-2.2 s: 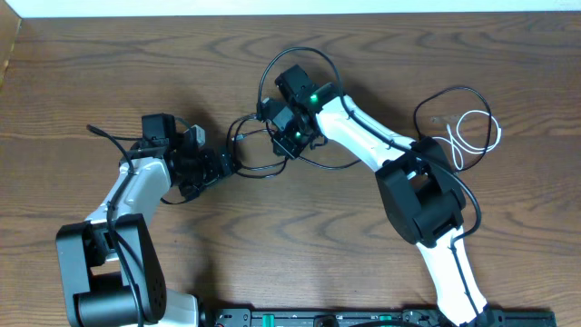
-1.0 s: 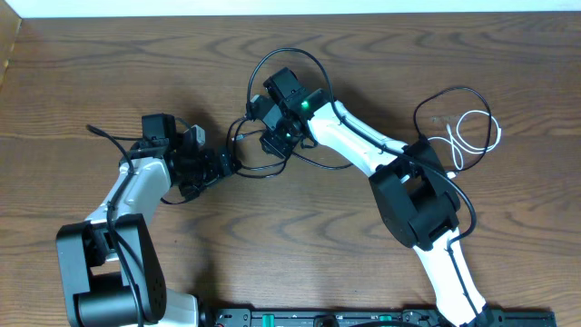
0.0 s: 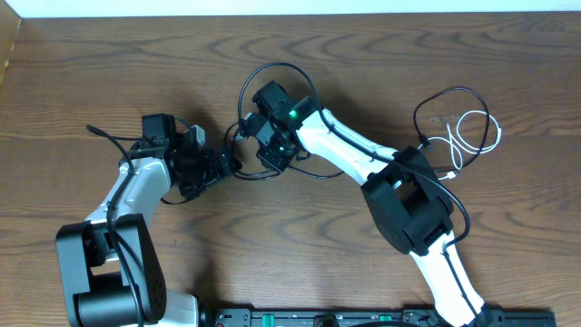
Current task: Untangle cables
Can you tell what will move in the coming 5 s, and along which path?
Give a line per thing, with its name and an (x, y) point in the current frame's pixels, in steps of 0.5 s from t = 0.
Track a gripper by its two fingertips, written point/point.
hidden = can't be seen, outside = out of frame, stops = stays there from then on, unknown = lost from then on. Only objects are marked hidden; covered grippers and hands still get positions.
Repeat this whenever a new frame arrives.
long black cable: (399, 144) (399, 144) (399, 138) (406, 133) (435, 132) (451, 132) (449, 134) (446, 133) stops
robot's left gripper: (212, 181)/(240, 165) (212, 181)/(240, 165) (212, 181)/(240, 166) (212, 181)/(240, 166) (212, 181)/(241, 166) (212, 181)/(240, 166) (212, 181)/(240, 166) (212, 181)/(240, 166) (212, 181)/(240, 166) (222, 176)/(227, 173) (219, 177)/(220, 176)
robot's right gripper: (265, 165)/(271, 157) (267, 159)/(267, 159) (264, 150)/(264, 150) (306, 105)/(306, 105) (377, 87)/(377, 87) (432, 87)/(432, 87) (427, 101)/(451, 107) (408, 93)/(449, 105) (390, 102)/(393, 103) (333, 115)/(333, 115) (289, 132)/(289, 132)

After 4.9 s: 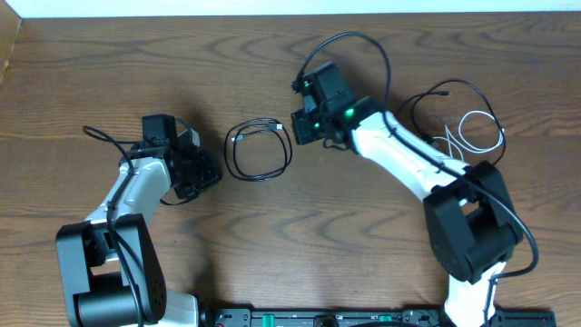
coiled black cable: (259, 148) (259, 148) (258, 151) (260, 156) (273, 160) (279, 161) (279, 161) (279, 161) (273, 163) (266, 162) (265, 161)
robot's right gripper: (295, 127)/(295, 127) (275, 157)/(275, 157) (270, 174)/(271, 174) (273, 187)/(274, 186) (299, 183)/(299, 183) (296, 158)/(319, 151) (282, 154)/(310, 140) (274, 160)/(294, 132) (282, 150)/(293, 130) (269, 147)/(288, 113) (259, 153)/(276, 125)

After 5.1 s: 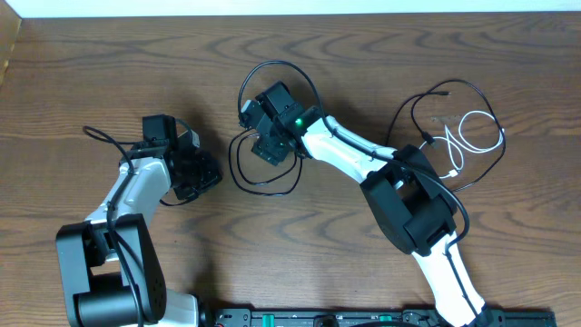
coiled black cable: (265, 161) (264, 165) (262, 167) (259, 166) (283, 134) (358, 121) (400, 131) (405, 138) stops
robot's left gripper: (218, 179)/(220, 177) (218, 179)/(220, 177) (218, 179)/(220, 178) (218, 179)/(220, 178) (218, 179)/(220, 178) (218, 179)/(220, 178) (218, 179)/(220, 178) (213, 182)/(225, 175) (221, 182)/(234, 175) (210, 188)/(241, 173) (202, 190)/(234, 175)
robot's right gripper: (260, 152)/(274, 128) (268, 150)/(277, 143) (256, 155)/(273, 137) (268, 146)/(268, 146) (282, 123)/(282, 123) (375, 88)/(375, 88) (432, 95)/(432, 95) (403, 102)/(448, 93) (371, 116)/(411, 108) (345, 139)/(382, 127) (343, 139)/(379, 126)

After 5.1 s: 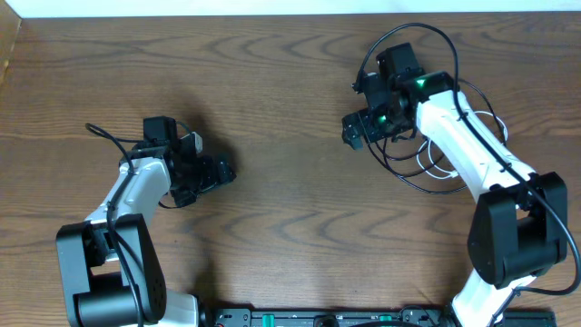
robot's right gripper: (345, 137)/(382, 125) (346, 137)/(383, 125) (346, 137)/(383, 125) (361, 111)/(405, 92) (385, 124)/(436, 98) (402, 182)/(452, 158) (421, 194)/(472, 179) (436, 177)/(492, 166) (435, 180)/(489, 172) (429, 186)/(480, 178) (429, 186)/(480, 178)

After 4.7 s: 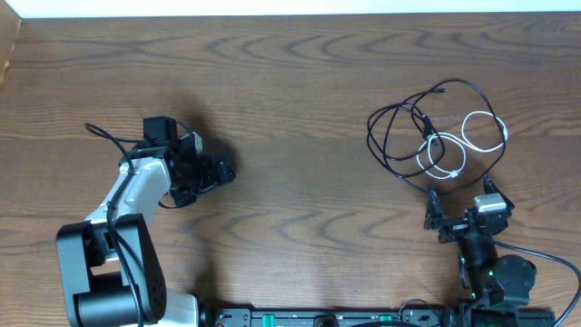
robot's left gripper: (201, 190)/(234, 175) (201, 190)/(234, 175) (201, 190)/(234, 175) (201, 190)/(234, 175) (201, 190)/(234, 175) (201, 190)/(234, 175) (200, 190)/(233, 176) (183, 192)/(219, 178) (183, 168)/(218, 158) (188, 183)/(225, 178) (190, 199)/(227, 193)

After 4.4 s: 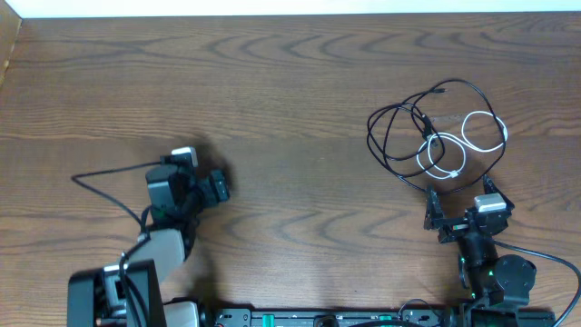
robot's left gripper: (187, 179)/(224, 173) (190, 196)/(227, 191) (191, 209)/(227, 202) (183, 207)/(221, 200) (170, 189)/(212, 185) (166, 185)/(212, 184) stops

